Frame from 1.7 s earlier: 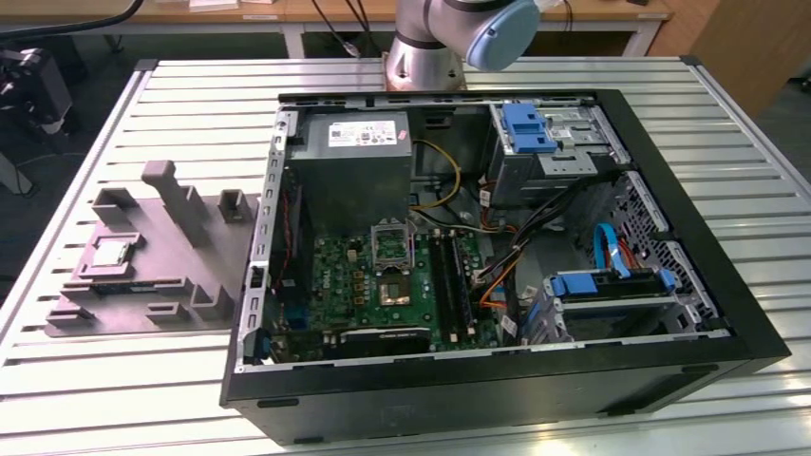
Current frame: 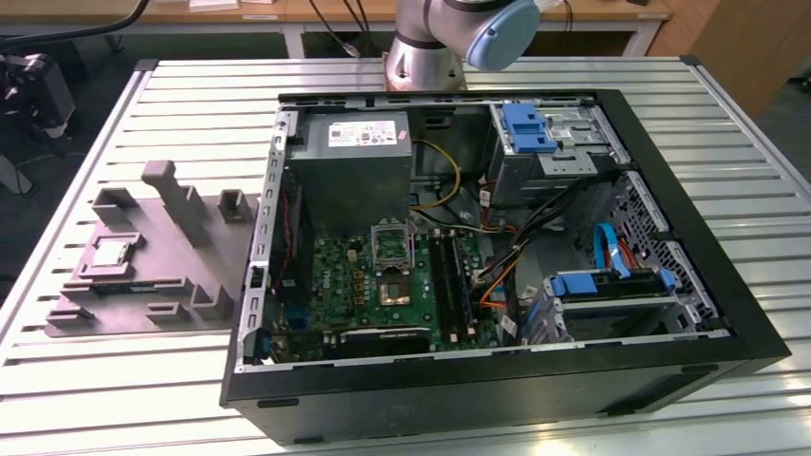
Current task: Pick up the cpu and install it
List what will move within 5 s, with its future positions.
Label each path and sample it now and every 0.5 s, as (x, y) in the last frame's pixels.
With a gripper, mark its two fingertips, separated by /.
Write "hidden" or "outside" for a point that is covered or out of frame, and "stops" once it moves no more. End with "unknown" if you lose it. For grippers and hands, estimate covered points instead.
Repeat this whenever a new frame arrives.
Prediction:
gripper: (69, 165)/(12, 166) (69, 166)/(13, 167) (70, 167)/(14, 168) (71, 167)/(14, 168) (72, 170)/(16, 171) (75, 177)/(18, 179) (76, 178)/(19, 182) (80, 178)/(24, 183) (83, 179)/(29, 185) (86, 183)/(32, 189) (89, 187)/(36, 194)

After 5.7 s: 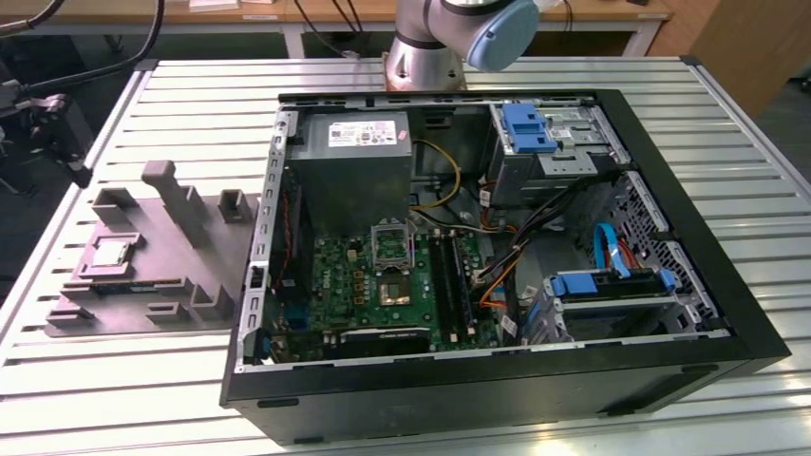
gripper: (91, 194)/(39, 200) (93, 198)/(41, 203) (98, 204)/(46, 209) (102, 210)/(51, 216) (105, 217)/(55, 222) (109, 222)/(60, 228) (113, 227)/(65, 233) (117, 233)/(69, 238) (121, 243)/(74, 248) (125, 247)/(78, 252) (127, 250)/(82, 255)

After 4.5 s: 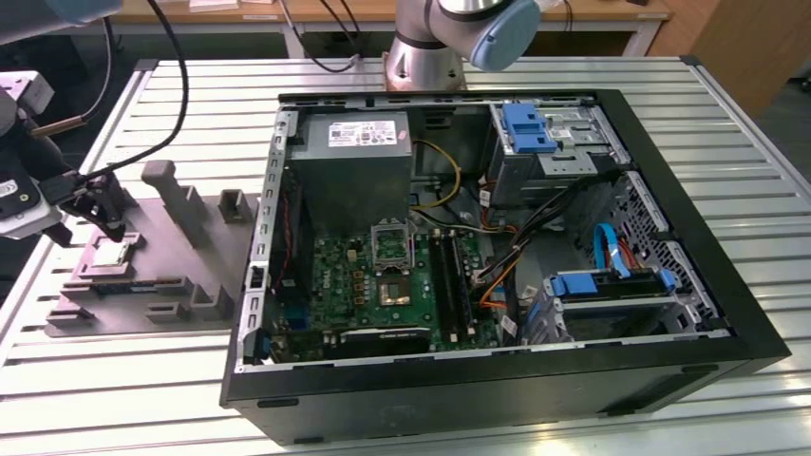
gripper: (125, 247)/(78, 252) (127, 250)/(82, 255) (128, 250)/(82, 255) (128, 251)/(82, 255) (129, 255)/(84, 258) (132, 256)/(88, 260) (133, 258)/(89, 261) stops

